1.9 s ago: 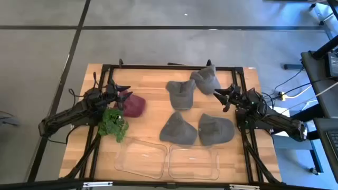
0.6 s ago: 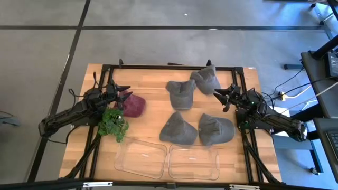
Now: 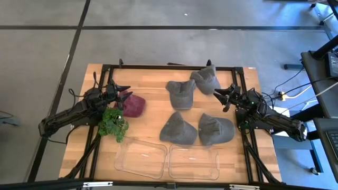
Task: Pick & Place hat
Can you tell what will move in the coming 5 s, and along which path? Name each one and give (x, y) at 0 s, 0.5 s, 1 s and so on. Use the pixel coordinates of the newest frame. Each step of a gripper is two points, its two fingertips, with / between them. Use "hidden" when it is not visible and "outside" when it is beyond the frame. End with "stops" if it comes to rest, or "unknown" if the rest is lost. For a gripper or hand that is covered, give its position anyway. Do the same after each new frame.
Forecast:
gray baseball cap: (215, 130) (215, 130) (215, 130) (215, 130) (215, 130) (215, 130) (215, 130) (215, 130) (214, 128) (212, 123) (205, 131)
robot's right gripper: (213, 93)/(214, 90) (213, 93)/(214, 90) (214, 91)/(215, 88) (223, 85)/(222, 80) (205, 97)/(206, 89) (202, 118)/(203, 107) (203, 130)/(203, 120) (204, 132)/(203, 123) (202, 128)/(202, 125) (201, 120)/(201, 120) (195, 101)/(195, 101)

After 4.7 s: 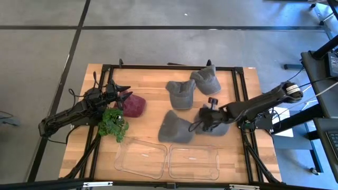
gray baseball cap: (211, 121) (201, 137) (191, 152) (181, 167) (179, 165) (178, 164) (178, 162) (178, 160) (177, 154) stops
gray baseball cap: (175, 129) (172, 127) (169, 126) (166, 124) stops
robot's right gripper: (200, 113)/(200, 113) (190, 101)/(190, 101) (183, 138)/(183, 137) (178, 164)/(178, 164) (177, 164)/(177, 163) (175, 158)/(174, 157) (171, 151)/(171, 150) (172, 154)/(171, 149) (173, 145)/(173, 138) (177, 146)/(177, 138) (196, 159)/(195, 152)

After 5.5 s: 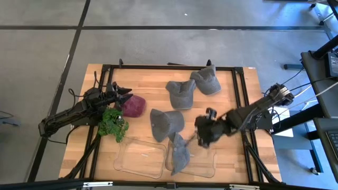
gray baseball cap: (206, 80) (206, 80) (206, 80) (206, 80) (208, 83) (210, 89) (212, 93) (215, 96) (216, 102) (213, 104) (205, 96)
gray baseball cap: (181, 94) (181, 94) (181, 94) (181, 94) (181, 94) (181, 96) (182, 97) (183, 98) (182, 101) (179, 101) (178, 100)
gray baseball cap: (166, 124) (166, 124) (166, 124) (166, 124) (166, 124) (166, 124) (166, 124) (165, 125) (161, 127) (157, 127) (157, 127)
robot's left gripper: (132, 90)/(133, 94) (132, 90)/(133, 94) (131, 88)/(132, 92) (130, 87)/(132, 91) (130, 87)/(132, 90) (130, 87)/(132, 90) (130, 86)/(132, 90) (130, 86)/(132, 89) stops
robot's right gripper: (195, 130)/(197, 124) (189, 95)/(193, 91) (196, 81)/(202, 79) (204, 73)/(209, 71) (205, 80)/(209, 78) (208, 93)/(212, 90) (204, 84)/(208, 81) (208, 96)/(212, 94) (209, 103)/(210, 103) (206, 100)/(206, 100) (207, 93)/(207, 93)

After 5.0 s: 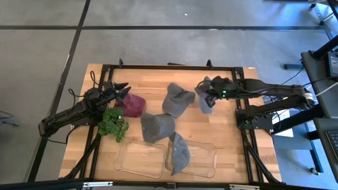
gray baseball cap: (205, 95) (193, 101) (190, 123) (184, 116) (183, 118) (182, 127) (192, 138) (187, 148) (188, 151) (190, 154) (190, 154)
robot's right gripper: (206, 92)/(206, 92) (200, 105)/(200, 105) (196, 126)/(196, 126) (189, 121)/(189, 120) (187, 121)/(188, 121) (187, 131)/(187, 131) (199, 142)/(199, 142) (194, 152)/(194, 152) (192, 162)/(192, 161) (193, 165)/(193, 160) (190, 150)/(191, 145)

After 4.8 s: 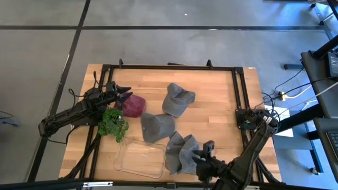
robot's right gripper: (193, 157)/(193, 151) (186, 126)/(188, 120) (174, 99)/(176, 93) (178, 77)/(180, 73) (185, 90)/(188, 88) (189, 89)/(194, 90) (190, 95)/(194, 98) (183, 96)/(186, 99) (181, 92)/(184, 95) stops

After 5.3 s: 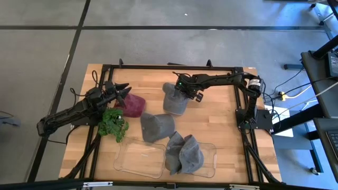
gray baseball cap: (176, 98) (175, 98) (173, 98) (173, 98) (174, 100) (178, 110) (177, 111) (176, 112) (174, 112) (172, 110) (172, 103)
robot's right gripper: (183, 94)/(186, 96) (182, 93)/(185, 95) (180, 92)/(183, 94) (181, 93)/(182, 94) (182, 96)/(182, 96) (186, 106)/(187, 104) (185, 106)/(185, 103) (183, 105)/(183, 102) (180, 106)/(180, 103) (175, 101)/(175, 100) (173, 89)/(173, 89)

